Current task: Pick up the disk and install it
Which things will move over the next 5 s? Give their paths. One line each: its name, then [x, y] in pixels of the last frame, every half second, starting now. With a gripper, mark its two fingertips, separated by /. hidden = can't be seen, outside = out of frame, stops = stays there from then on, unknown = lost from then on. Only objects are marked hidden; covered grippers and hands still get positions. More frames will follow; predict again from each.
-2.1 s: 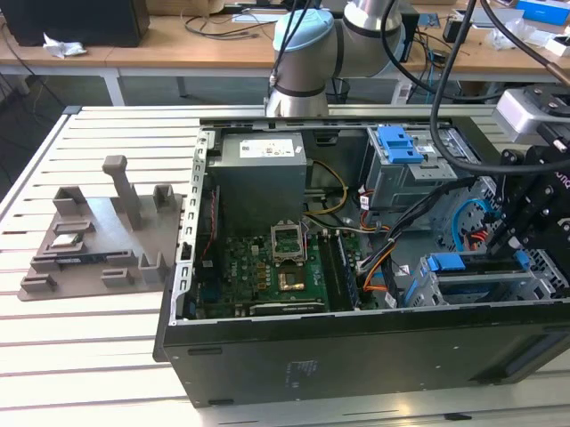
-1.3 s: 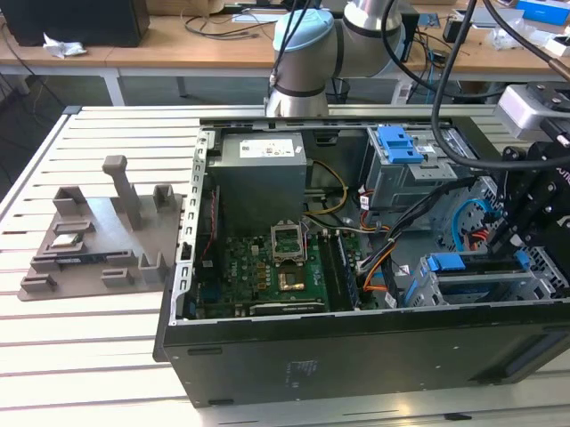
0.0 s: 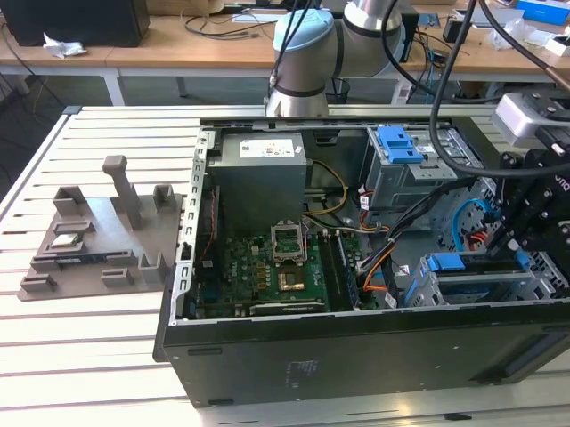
black robot gripper: [486, 254]/[490, 259] [485, 256]/[489, 260] [485, 257]/[489, 262] [494, 247]/[497, 252] [505, 228]/[509, 232] [513, 216]/[517, 221] [508, 213]/[515, 222] [502, 211]/[512, 224] [497, 208]/[510, 226] [492, 206]/[506, 227] [487, 209]/[500, 230]

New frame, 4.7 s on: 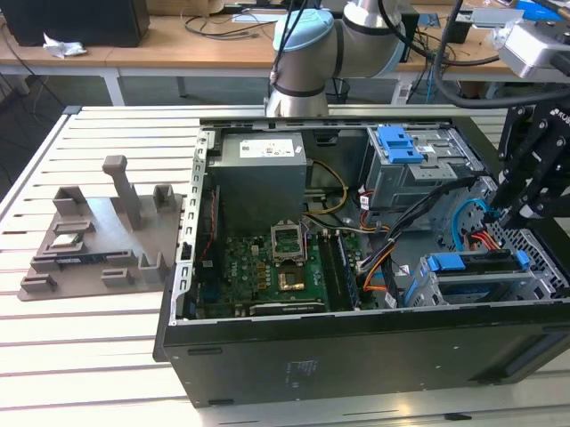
blue SATA cable: [472, 221] [471, 221] [471, 222] [470, 223] [471, 228] [472, 233] [471, 235] [470, 234] [470, 234] [467, 234] [465, 234]
black robot gripper: [490, 206]/[503, 228] [485, 211]/[497, 232] [484, 217]/[493, 232] [485, 223]/[489, 229] [487, 236]/[491, 241] [489, 248]/[492, 254] [484, 256]/[488, 261] [481, 257]/[485, 263] [480, 256]/[483, 261] [477, 253]/[481, 258] [476, 252]/[479, 257]

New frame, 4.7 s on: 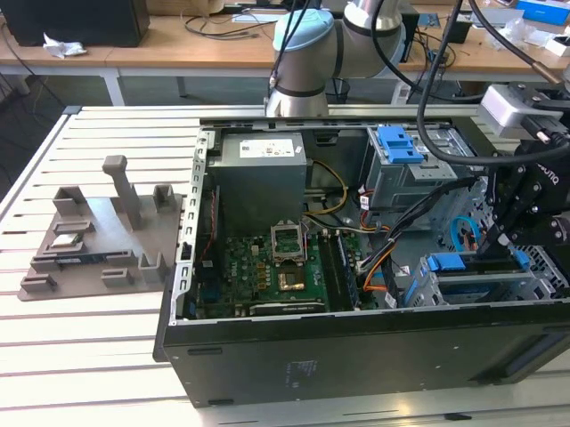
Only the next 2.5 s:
black robot gripper: [476, 252]/[480, 257] [475, 252]/[479, 258] [475, 252]/[479, 257] [476, 251]/[480, 256] [484, 235]/[487, 240] [491, 219]/[495, 224]

